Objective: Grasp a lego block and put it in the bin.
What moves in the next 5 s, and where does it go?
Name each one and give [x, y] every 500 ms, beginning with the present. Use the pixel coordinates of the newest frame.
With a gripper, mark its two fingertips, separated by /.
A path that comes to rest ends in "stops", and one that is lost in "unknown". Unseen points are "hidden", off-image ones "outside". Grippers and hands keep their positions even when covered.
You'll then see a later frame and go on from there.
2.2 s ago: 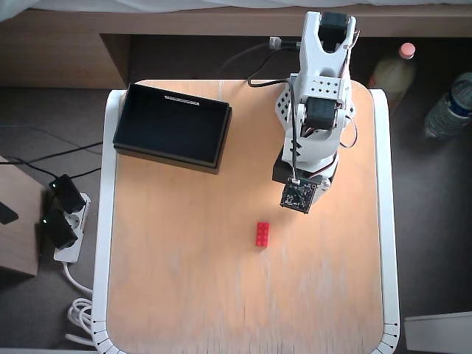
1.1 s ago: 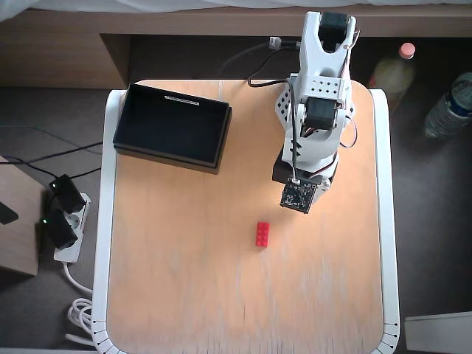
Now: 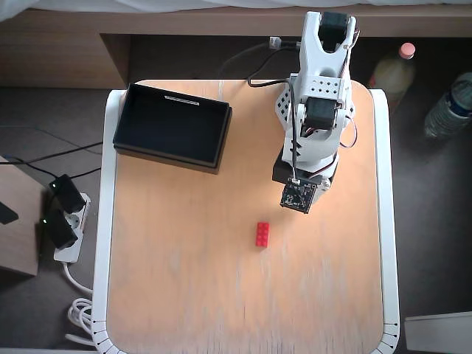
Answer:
white robot gripper: [300, 205]/[305, 206] [299, 206]/[304, 207] [297, 207]/[303, 208] [297, 208]/[303, 209] [290, 214]/[296, 215] [273, 224]/[283, 226] [258, 231]/[274, 234] [252, 233]/[276, 238] [252, 234]/[280, 240] [254, 234]/[276, 239] [251, 232]/[264, 236]

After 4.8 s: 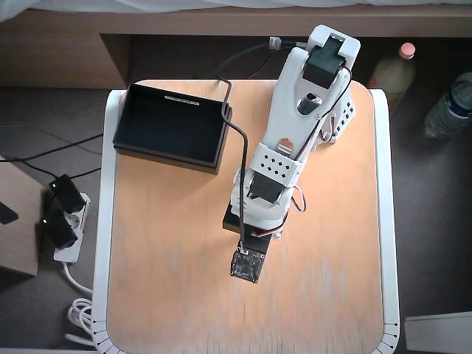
red lego block: hidden hidden hidden hidden [190, 171] [179, 143] [177, 129] [176, 126] [177, 130] [185, 144] [185, 144]
white robot gripper: [255, 234]/[268, 237] [245, 230]/[258, 234] [230, 218]/[243, 224] [208, 192]/[218, 201] [187, 165]/[196, 177] [178, 137]/[183, 150] [177, 123]/[180, 137] [176, 119]/[179, 133] [176, 118]/[179, 135] [183, 125]/[185, 146] [215, 161]/[223, 177]

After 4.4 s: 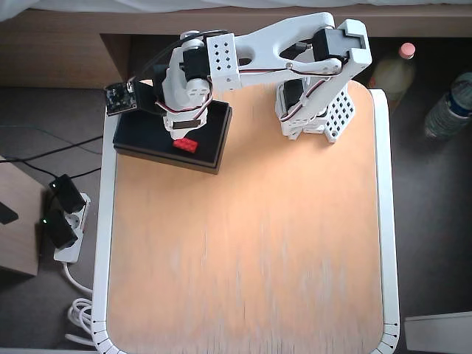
white robot gripper: [176, 117]/[177, 139] [208, 154]/[216, 171] [240, 190]/[254, 202] [274, 215]/[292, 222] [293, 219]/[312, 223] [299, 215]/[311, 217] [302, 210]/[310, 211] [305, 206]/[310, 208] stops

